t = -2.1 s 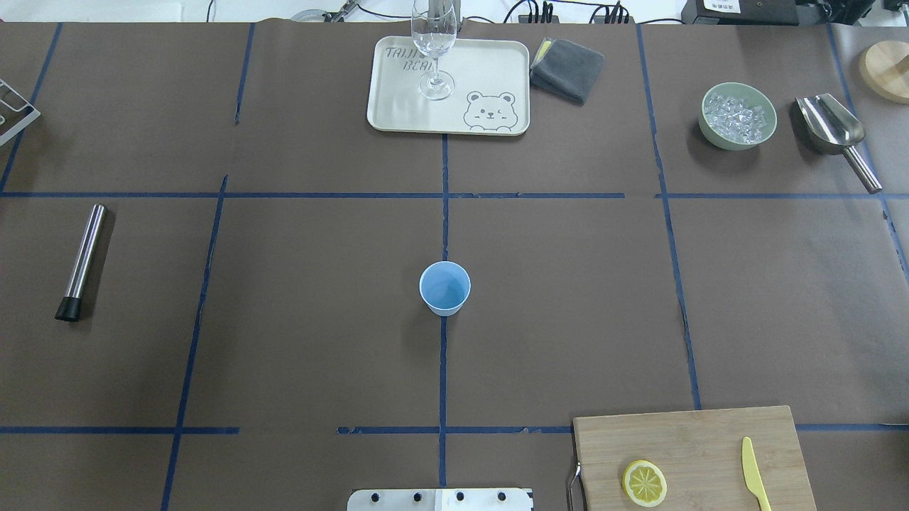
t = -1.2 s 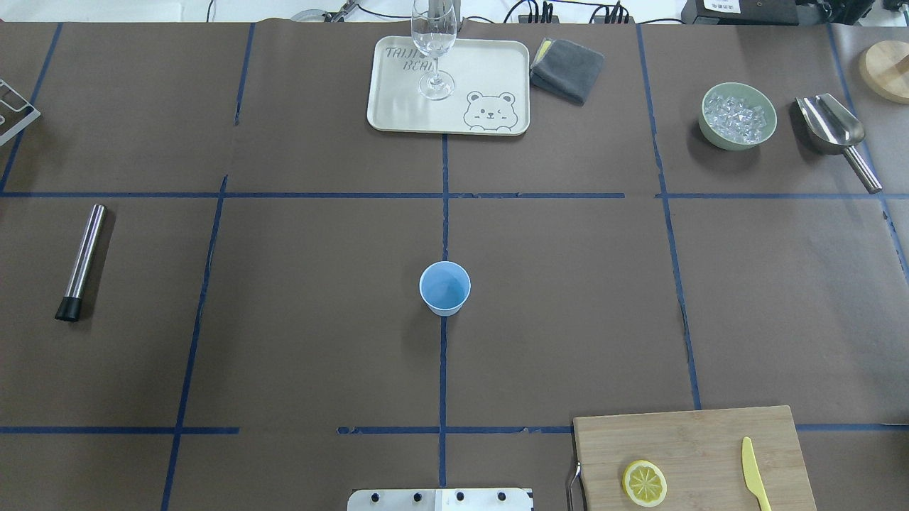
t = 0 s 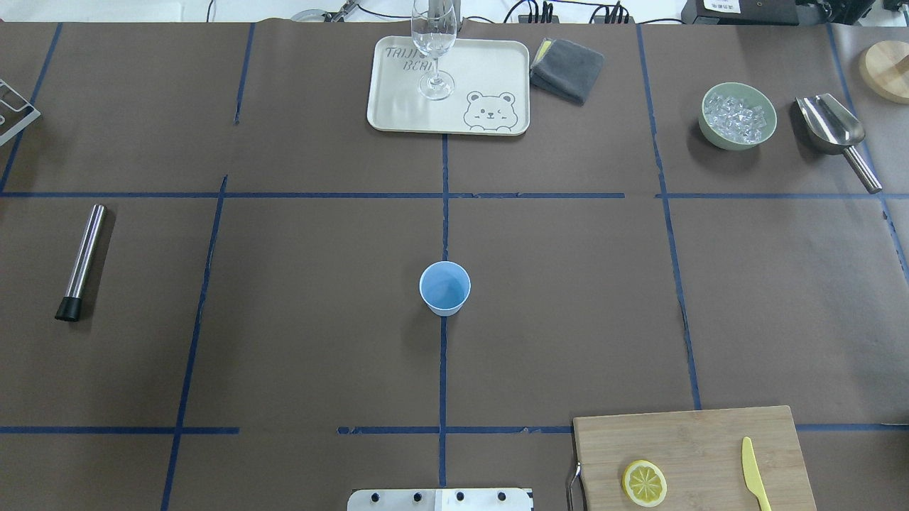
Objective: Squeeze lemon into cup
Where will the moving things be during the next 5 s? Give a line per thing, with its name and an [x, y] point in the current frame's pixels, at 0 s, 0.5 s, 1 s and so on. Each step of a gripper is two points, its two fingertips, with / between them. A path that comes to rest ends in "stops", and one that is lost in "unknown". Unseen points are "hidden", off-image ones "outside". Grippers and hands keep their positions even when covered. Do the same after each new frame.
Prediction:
robot's right gripper: outside [866, 251]/outside [716, 324]/[766, 325] [645, 430]/[701, 431] [627, 486]/[686, 488] [617, 487]/[674, 490] [620, 481]/[676, 484] [618, 481]/[674, 483] [618, 481]/[673, 484] [623, 479]/[663, 481] [625, 474]/[661, 476]

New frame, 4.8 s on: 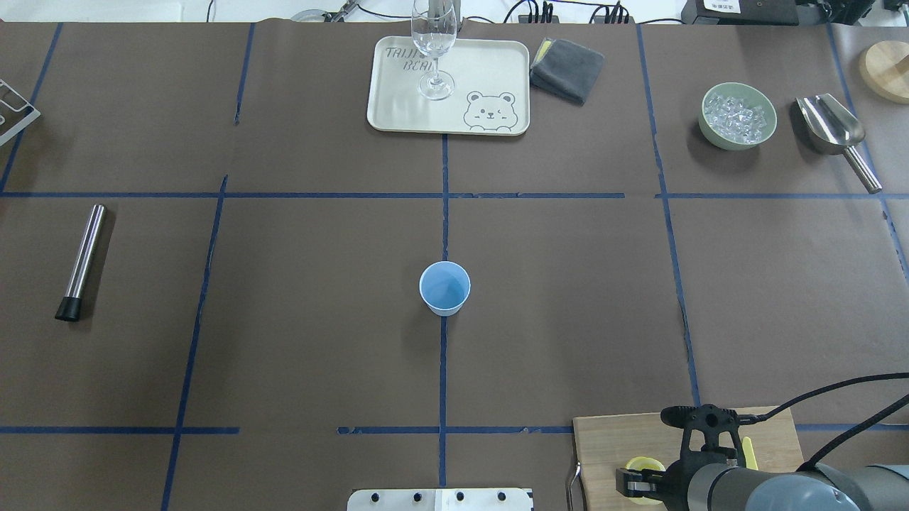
lemon slice: [645, 480] [645, 478] [645, 477] [645, 474] [627, 435] [570, 382] [511, 323] [465, 299] [448, 288] stops
robot's right gripper: [624, 476]/[661, 478] [627, 472]/[662, 474] [627, 470]/[663, 473] [626, 464]/[663, 468] [607, 432]/[644, 438] [553, 379]/[590, 389] [494, 316]/[530, 329] [448, 288]/[483, 302] [427, 278]/[462, 292] [425, 271]/[461, 286] [423, 270]/[464, 287]

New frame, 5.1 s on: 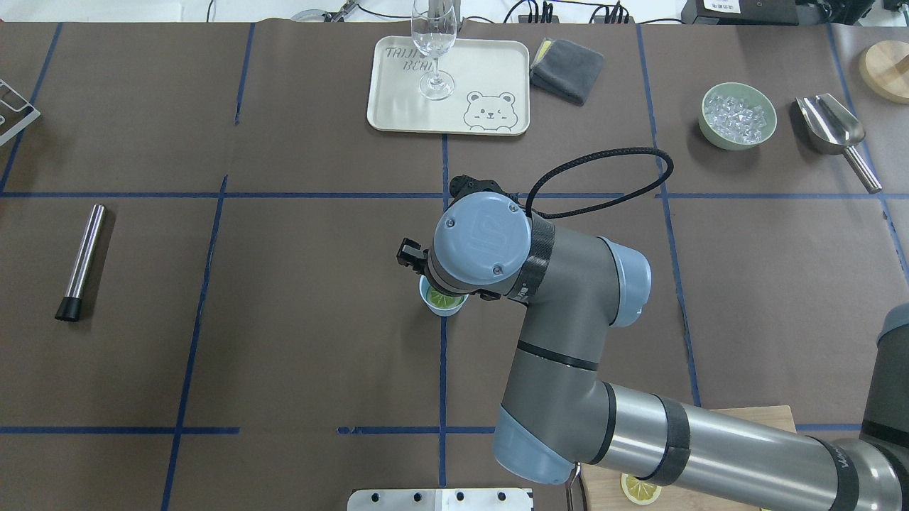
steel muddler with black tip: [81, 263] [81, 263] [81, 263] [81, 263] [81, 263] [81, 263] [84, 263] [89, 263] [96, 258] [196, 237] [297, 216]
robot's left gripper: outside outside outside [30, 220]/[75, 230] [53, 214]/[98, 220] [71, 235]/[113, 240] [86, 247]/[115, 251] [89, 247]/[110, 250] [98, 240]/[113, 243] [131, 213]/[145, 218] [260, 204]/[274, 213]
robot's right gripper: [423, 270]/[464, 287] [436, 266]/[484, 287] [514, 259]/[571, 279] [575, 257]/[633, 274] [581, 258]/[639, 274] [581, 258]/[640, 274] [579, 258]/[638, 274] [579, 258]/[638, 274] [580, 257]/[639, 274] [595, 252]/[655, 270] [616, 244]/[675, 263]

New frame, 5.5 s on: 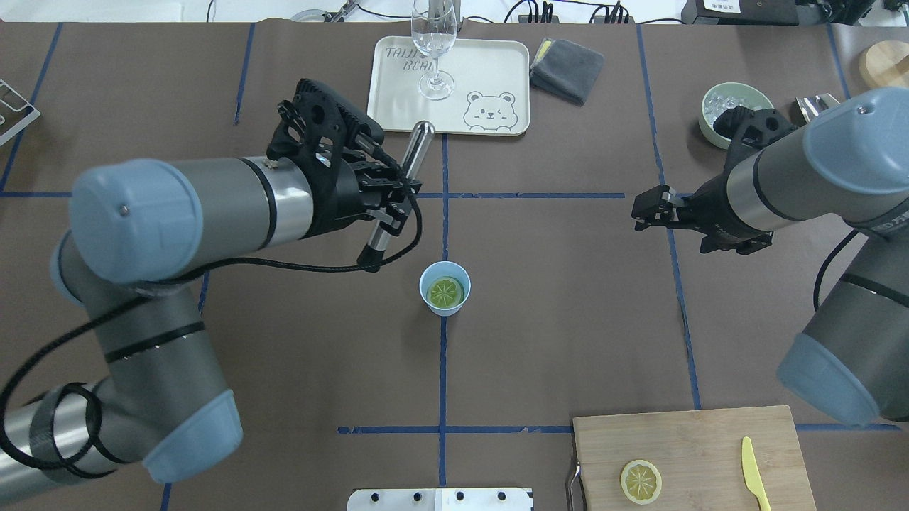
steel muddler with black tip: [396, 196] [450, 203] [454, 231] [453, 244] [456, 252] [464, 254] [469, 231] [459, 177] [387, 148] [302, 164] [219, 207]
robot's left gripper: [402, 173]/[417, 185] [451, 182]/[469, 194] [452, 211]/[469, 221] [449, 224]/[466, 234] [449, 245]/[465, 255] [459, 246]/[474, 256] [477, 222]/[494, 235] [460, 147]/[480, 159] [388, 119]/[407, 128] [277, 146]/[293, 150] [147, 203]/[166, 205]
robot's right gripper: [641, 227]/[701, 246] [695, 217]/[756, 234] [711, 218]/[773, 234] [713, 219]/[775, 235] [712, 219]/[774, 235] [711, 219]/[773, 235] [710, 219]/[772, 234] [712, 219]/[774, 235] [716, 220]/[778, 234] [745, 221]/[809, 230] [775, 228]/[839, 233]

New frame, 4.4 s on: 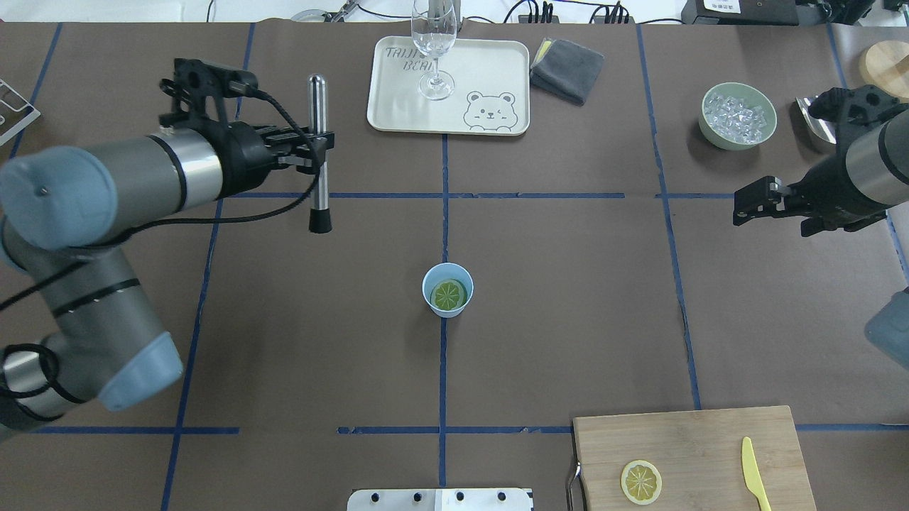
steel muddler with black tip: [320, 155] [237, 198] [154, 241] [90, 273] [82, 273] [82, 275] [84, 278] stops
robot's left gripper: [309, 136]/[325, 141] [167, 190]/[184, 191] [111, 244]/[129, 248] [91, 251]/[108, 254] [84, 254]/[101, 257] [84, 256]/[101, 258] [85, 261]/[102, 263] [86, 261]/[103, 263] stops
robot's right gripper: [738, 221]/[801, 230] [771, 226]/[835, 232] [778, 233]/[842, 239] stops

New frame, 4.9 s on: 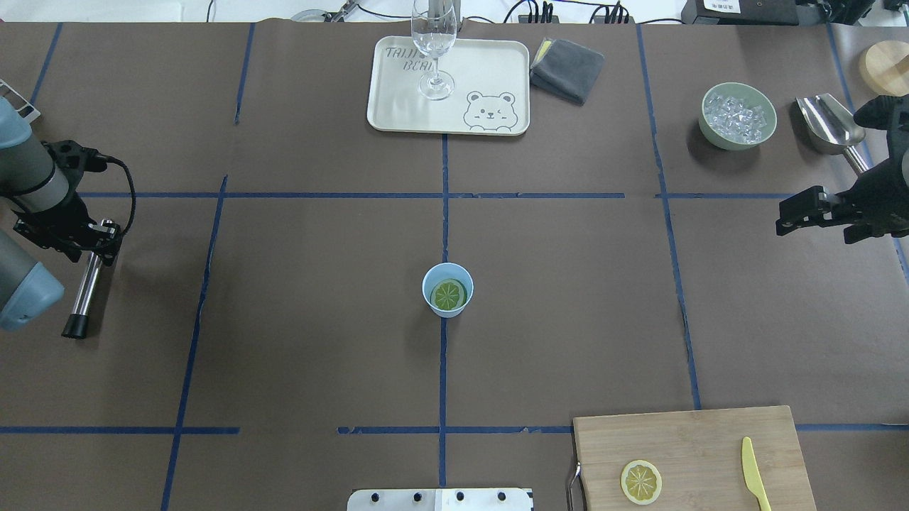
robot's left gripper: [81, 259]/[109, 262] [77, 242]/[110, 246] outside/[19, 178] outside outside outside outside outside outside outside outside
robot's right gripper: [780, 230]/[844, 238] [798, 223]/[861, 231] [883, 213]/outside outside outside outside stops

